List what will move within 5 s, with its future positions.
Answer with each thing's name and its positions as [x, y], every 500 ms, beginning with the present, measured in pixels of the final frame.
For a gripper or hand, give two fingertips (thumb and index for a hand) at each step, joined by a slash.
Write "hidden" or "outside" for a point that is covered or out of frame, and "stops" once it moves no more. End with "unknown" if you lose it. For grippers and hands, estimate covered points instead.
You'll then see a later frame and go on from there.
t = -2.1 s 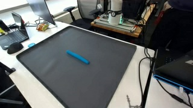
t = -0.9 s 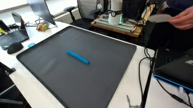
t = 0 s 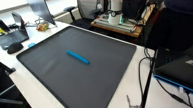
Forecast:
white dough scraper: hidden hidden hidden hidden hidden [81, 7] [82, 9] [81, 12] [82, 16] [83, 18] [83, 18]
human hand: outside outside [168, 1]/[171, 6] [158, 3]/[160, 7] [148, 5]/[147, 8] [137, 7]/[134, 9] outside outside outside outside outside
gripper: outside outside outside outside outside [84, 8]/[84, 9] [84, 12]/[85, 12] [84, 13]/[84, 13] [84, 20]/[84, 20] [85, 21]/[85, 21] [85, 21]/[85, 21]

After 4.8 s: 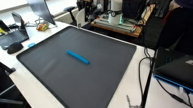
white dough scraper: [83, 18] [83, 18] [84, 18] [90, 24] [92, 34] [90, 40] [87, 46] [86, 48] [85, 53] [83, 56] [82, 57]
gripper: [85, 21]/[85, 21] [85, 21]/[85, 21] [86, 22]/[87, 22] [93, 26]/[93, 26] [94, 36]/[95, 36] [93, 45]/[93, 45] [89, 48]/[90, 48] [89, 48]/[90, 48] [89, 53]/[89, 53] [86, 56]/[87, 56] [86, 57]/[86, 57]

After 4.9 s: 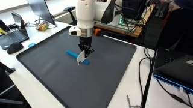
white dough scraper: [82, 57] [83, 58] [83, 59] [83, 59] [85, 57] [84, 53] [77, 46] [77, 46] [77, 49] [76, 51] [76, 53]
gripper: [86, 57]/[86, 57] [86, 58]/[86, 58] [87, 58]/[87, 58] [87, 58]/[87, 59] [88, 58]/[88, 58] [88, 54]/[88, 55] [79, 47]/[80, 47] [79, 47]/[80, 47] [80, 49]/[80, 49] [79, 52]/[80, 52] [79, 53]/[79, 53]

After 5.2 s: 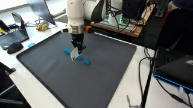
white dough scraper: [76, 53] [77, 55] [78, 55] [78, 55] [75, 52] [70, 47] [67, 44] [67, 44] [67, 44] [68, 45] [69, 48]
gripper: [79, 53]/[80, 54] [80, 54]/[81, 55] [82, 55]/[82, 56] [82, 56]/[83, 56] [79, 53]/[79, 53] [74, 48]/[74, 48] [70, 45]/[70, 45] [70, 45]/[71, 45] [70, 45]/[71, 45] [71, 46]/[72, 46] [73, 49]/[73, 49]

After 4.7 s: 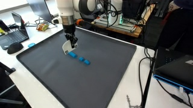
white dough scraper: [69, 47] [69, 49] [69, 51] [69, 52] [69, 52] [70, 52] [70, 52] [72, 53] [72, 51] [68, 46] [62, 41]
gripper: [73, 47]/[73, 48] [73, 50]/[73, 50] [72, 51]/[72, 51] [73, 52]/[73, 52] [73, 52]/[73, 52] [73, 52]/[73, 52] [74, 52]/[74, 53] [75, 52]/[76, 53] [77, 52]/[77, 52] [71, 47]/[71, 47] [65, 42]/[66, 43]

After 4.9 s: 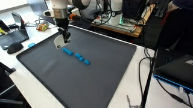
white dough scraper: [62, 41] [62, 43] [63, 45] [64, 47] [64, 47] [64, 46] [65, 47] [66, 48] stops
gripper: [66, 43]/[66, 43] [65, 43]/[65, 44] [67, 47]/[67, 47] [67, 47]/[67, 48] [66, 47]/[67, 47] [67, 47]/[67, 47] [68, 47]/[69, 48] [69, 48]/[69, 49] stops

